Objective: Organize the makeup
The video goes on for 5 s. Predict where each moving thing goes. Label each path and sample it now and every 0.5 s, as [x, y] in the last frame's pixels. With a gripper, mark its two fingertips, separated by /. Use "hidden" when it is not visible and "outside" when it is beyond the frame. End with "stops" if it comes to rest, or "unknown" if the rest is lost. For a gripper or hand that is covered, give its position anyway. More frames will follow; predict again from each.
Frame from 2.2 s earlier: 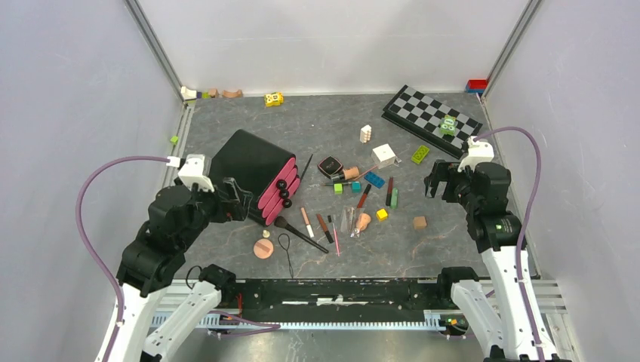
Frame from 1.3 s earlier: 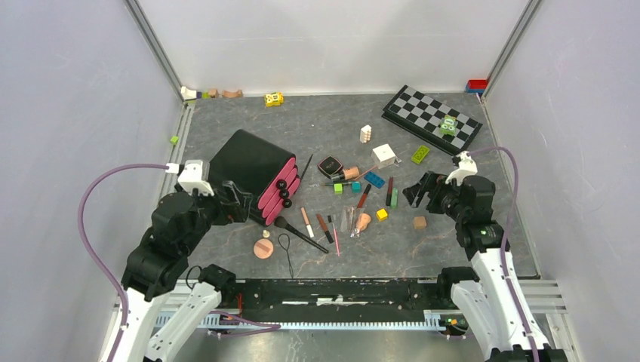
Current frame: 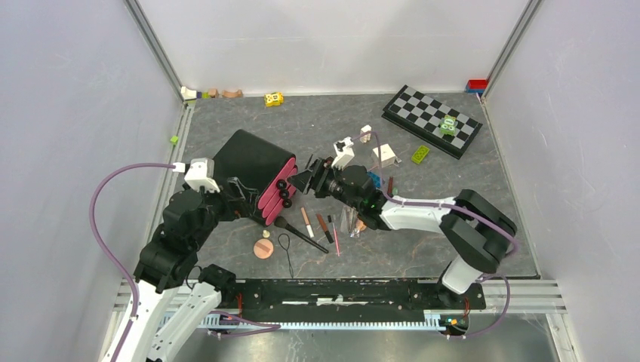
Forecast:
black makeup organizer case: [253, 174] [246, 173] [237, 171] stops
pink drawer with black knob: [274, 181] [268, 180] [260, 178] [260, 178] [261, 178] [265, 180] [272, 182] [276, 182] stops
robot's right gripper: [288, 179]/[302, 180] [268, 169]/[278, 171] [260, 170]/[272, 170] [264, 174]/[272, 174] [262, 177]/[268, 178] [271, 181]/[275, 181] [285, 188]/[289, 188] [292, 193]/[295, 193] [294, 192]/[301, 192] [300, 194]/[315, 192] [323, 189]/[344, 179]

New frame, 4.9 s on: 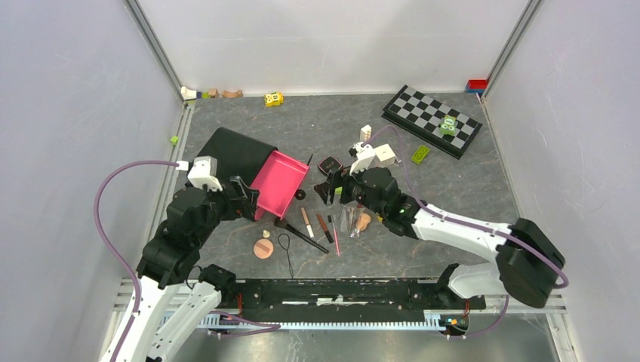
pink eyebrow brush with black tip: [334, 235] [334, 235] [334, 235] [334, 235] [333, 236] [332, 240] [333, 243] [338, 234] [343, 224] [323, 201] [299, 185]
robot's left gripper: [228, 191]/[257, 189] [229, 191]/[258, 189] [229, 191]/[258, 189] [229, 191]/[258, 189] [229, 191]/[258, 189] [229, 191]/[258, 189] [229, 191]/[258, 189] [229, 191]/[258, 189] [229, 191]/[258, 189] [229, 191]/[257, 189] [214, 192]/[243, 188]
robot's right gripper: [315, 186]/[336, 179] [344, 203]/[357, 194] [342, 234]/[352, 228] [338, 236]/[348, 231] [334, 236]/[344, 231] [330, 236]/[339, 231] [331, 242]/[340, 238] [341, 239]/[341, 239] [345, 230]/[345, 230] [340, 214]/[340, 214] [301, 189]/[301, 189]

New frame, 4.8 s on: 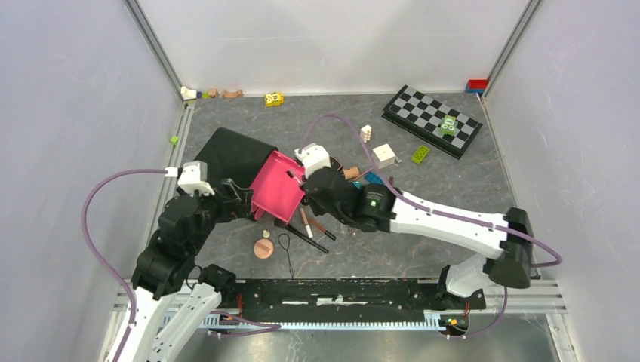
pink eyebrow brush with black tip: [303, 185] [294, 184] [283, 184] [278, 188] [275, 193] stops
large black powder brush: [301, 235] [301, 235] [301, 235] [301, 235] [301, 235] [301, 235] [301, 235] [301, 235] [301, 235] [303, 238] [315, 245]
robot's right gripper: [311, 193]/[311, 193] [301, 186]/[301, 186] [287, 185]/[287, 185] [277, 190]/[277, 190] [274, 196]/[275, 194] [278, 192]/[281, 189] [332, 197]/[338, 193] [334, 224]/[339, 221] [318, 249]/[322, 244] [316, 249]/[317, 248] [333, 257]/[334, 256]

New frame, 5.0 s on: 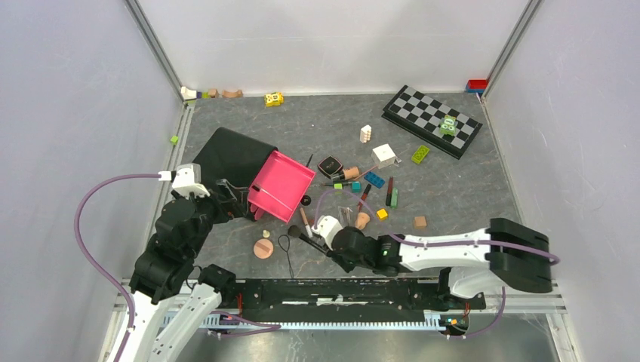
large black powder brush: [315, 245] [343, 232] [336, 216] [316, 197] [295, 179] [290, 179] [288, 180] [286, 181] [284, 181] stops
robot's right gripper: [333, 257]/[334, 257] [354, 252]/[355, 252] [368, 223]/[368, 222] [333, 195]/[334, 194] [311, 191]/[312, 190] [310, 194]/[311, 193] [305, 194]/[305, 193] [301, 192]/[302, 192] [296, 189]/[297, 188] [292, 189]/[293, 188] [287, 191]/[287, 190]

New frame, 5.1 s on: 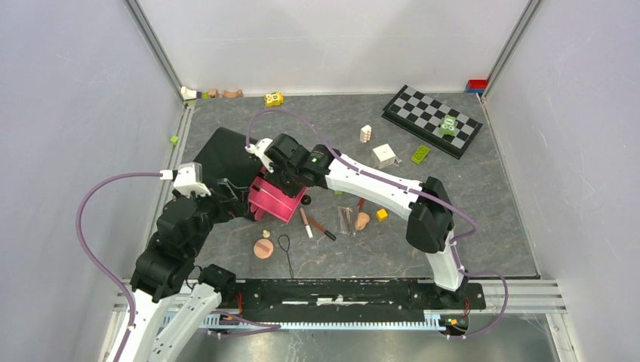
large black powder brush: [281, 185] [280, 187] [277, 191] [275, 194] stops
robot's right gripper: [285, 191]/[285, 190] [284, 192]/[285, 191] [283, 196]/[283, 195] [280, 201]/[280, 200] [279, 191]/[282, 185] [328, 191]/[336, 184] [368, 198]/[380, 194] [380, 197]/[391, 195] [385, 182]/[396, 181] [381, 176]/[391, 174] [366, 180]/[375, 178]

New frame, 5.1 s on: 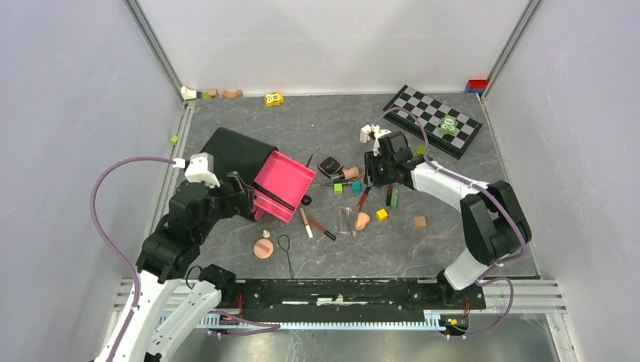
thin rose-gold makeup brush: [363, 174] [363, 174] [363, 174] [363, 173] [362, 169] [363, 167] [363, 166] [362, 169] [365, 165] [359, 156] [309, 157]
robot's right gripper: [365, 181]/[374, 179] [364, 164]/[372, 164] [367, 168]/[377, 169] [366, 167]/[377, 167] [364, 165]/[374, 165] [361, 162]/[370, 162] [358, 162]/[367, 162] [363, 164]/[363, 164] [365, 160]/[365, 160] [361, 142]/[361, 142] [298, 144]/[298, 144]

